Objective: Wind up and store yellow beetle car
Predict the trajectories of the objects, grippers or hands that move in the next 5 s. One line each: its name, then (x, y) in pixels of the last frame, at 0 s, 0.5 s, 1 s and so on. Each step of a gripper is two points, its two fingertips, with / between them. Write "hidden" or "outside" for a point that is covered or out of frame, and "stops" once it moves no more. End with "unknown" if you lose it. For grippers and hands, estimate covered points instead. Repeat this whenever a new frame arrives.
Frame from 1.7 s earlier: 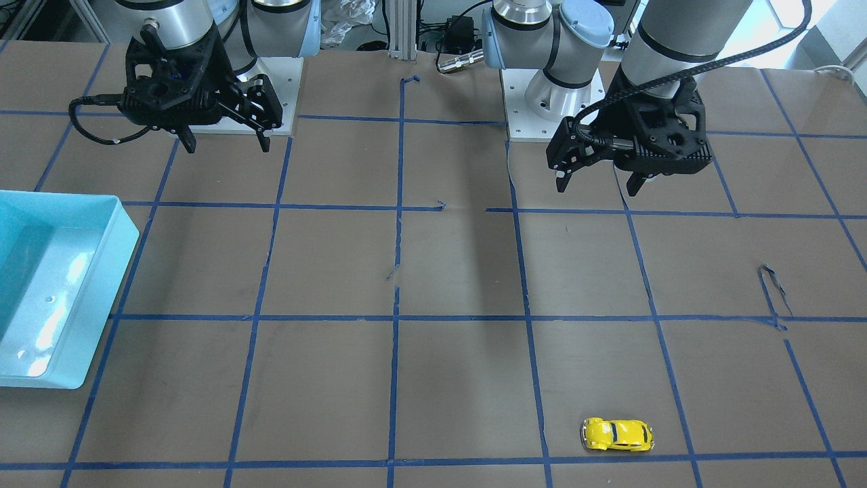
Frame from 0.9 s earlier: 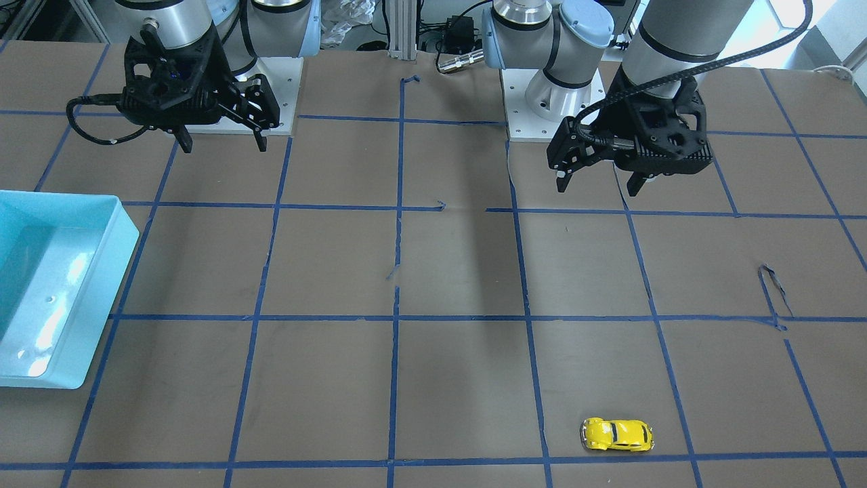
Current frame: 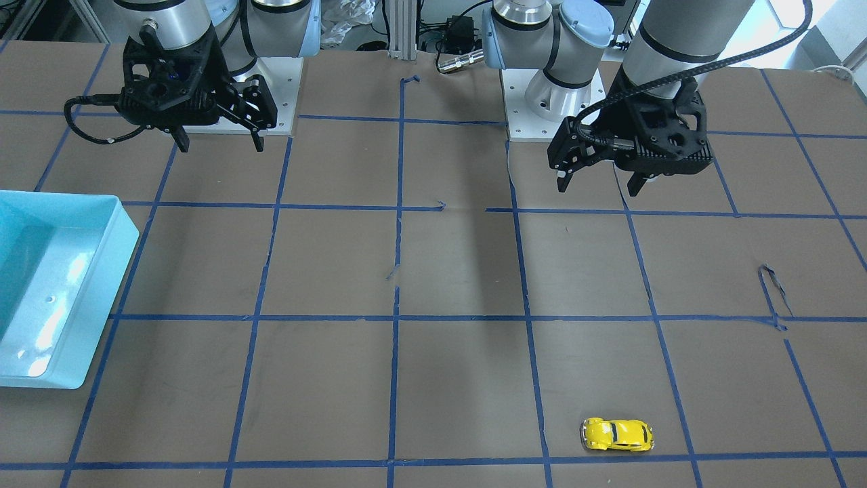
robot's left gripper: (625, 192)/(562, 189) (626, 193)/(562, 189) (632, 230)/(569, 210) (637, 335)/(589, 291) (646, 432)/(614, 375) (640, 473)/(619, 413) (628, 459)/(616, 402) (624, 455)/(614, 401) (619, 444)/(614, 414) (619, 444)/(614, 419) (619, 447)/(614, 422)

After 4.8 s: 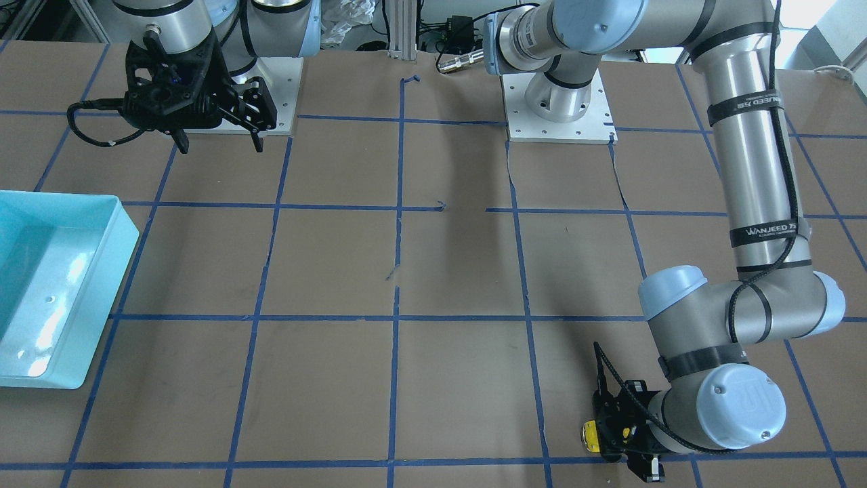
yellow beetle toy car: (616, 435) (623, 434) (629, 432) (638, 430) (650, 428) (661, 427) (672, 426) (679, 425) (685, 424) (692, 423) (541, 417)
robot's left gripper: (619, 447)/(614, 422) (618, 444)/(614, 420) (624, 442)/(620, 418) (640, 441)/(636, 417) (652, 438)/(647, 414) (665, 436)/(661, 412) (676, 434)/(671, 411) (687, 433)/(682, 410) (698, 433)/(693, 410) (700, 437)/(693, 404) (708, 448)/(696, 393)
robot's right gripper: (258, 148)/(190, 149) (259, 148)/(191, 149) (259, 148)/(192, 149) (259, 147)/(191, 149) (259, 147)/(191, 148) (259, 147)/(190, 148) (262, 147)/(194, 150) (257, 150)/(189, 155) (244, 153)/(174, 155) stops

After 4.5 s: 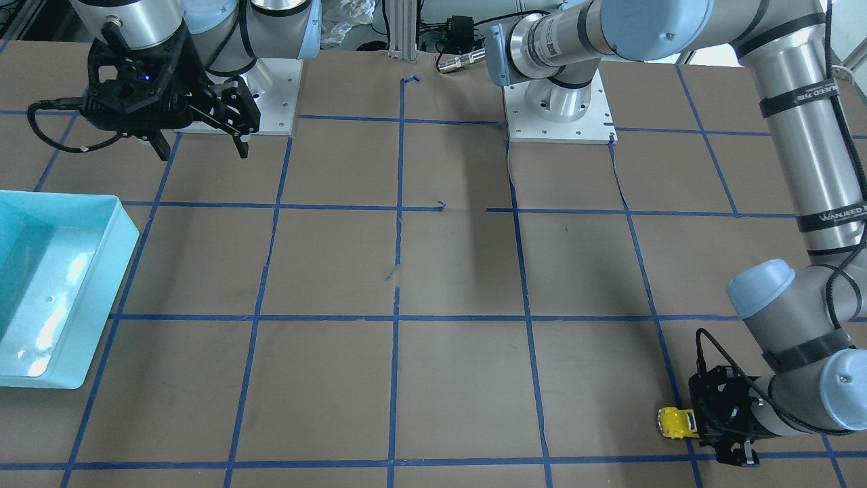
yellow beetle toy car: (692, 423) (525, 416) (358, 410) (191, 403) (127, 403) (77, 404) stops
robot's left gripper: (701, 439)/(694, 403) (708, 448)/(696, 393) (708, 448)/(697, 393) (708, 448)/(697, 393) (708, 448)/(696, 393) (710, 449)/(697, 394) (706, 434)/(677, 377) (669, 372)/(617, 324) (651, 301)/(590, 274) (652, 254)/(587, 244) (649, 238)/(585, 231)
robot's right gripper: (243, 154)/(172, 156) (245, 151)/(176, 154) (246, 157)/(178, 159) (246, 158)/(179, 160) (244, 158)/(177, 160) (237, 160)/(169, 161) (202, 202)/(135, 208) (174, 254)/(104, 274) (150, 293)/(88, 333) (132, 326)/(82, 374) (124, 348)/(80, 398)

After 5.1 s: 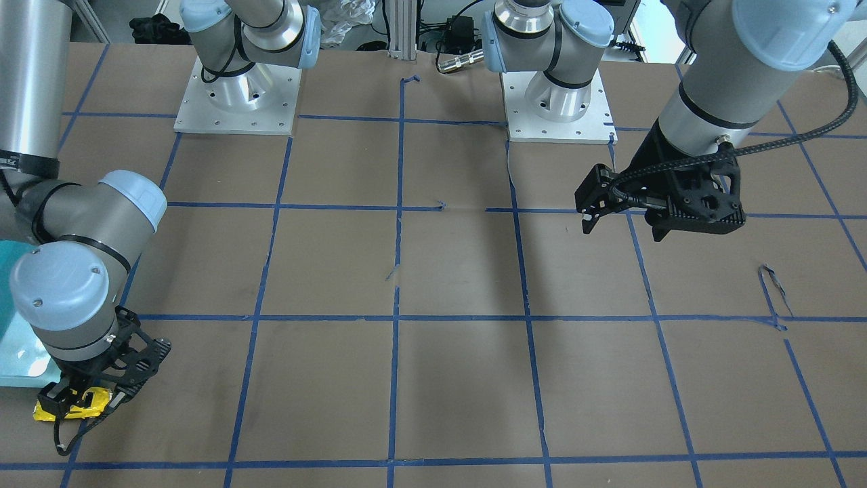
robot's left gripper: (649, 236)/(585, 229) (642, 224)/(578, 216) stops
robot's right gripper: (120, 350)/(77, 400) (109, 357)/(70, 408) (107, 363)/(69, 414) (108, 369)/(71, 420) (110, 370)/(73, 421) (103, 379)/(77, 415) (100, 389)/(78, 417) (72, 416)/(50, 449) (41, 347)/(19, 381) (10, 286)/outside (35, 275)/(16, 301)

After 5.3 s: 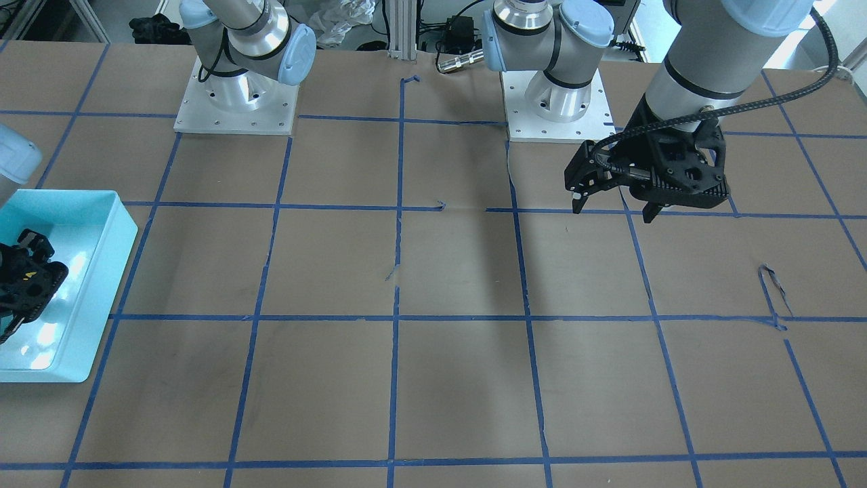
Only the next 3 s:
robot's right gripper: (48, 271)/(30, 296) (53, 270)/(35, 297) (47, 258)/(11, 304) (58, 220)/(1, 261) (120, 190)/(55, 201) (169, 167)/(104, 160) (220, 150)/(154, 141)

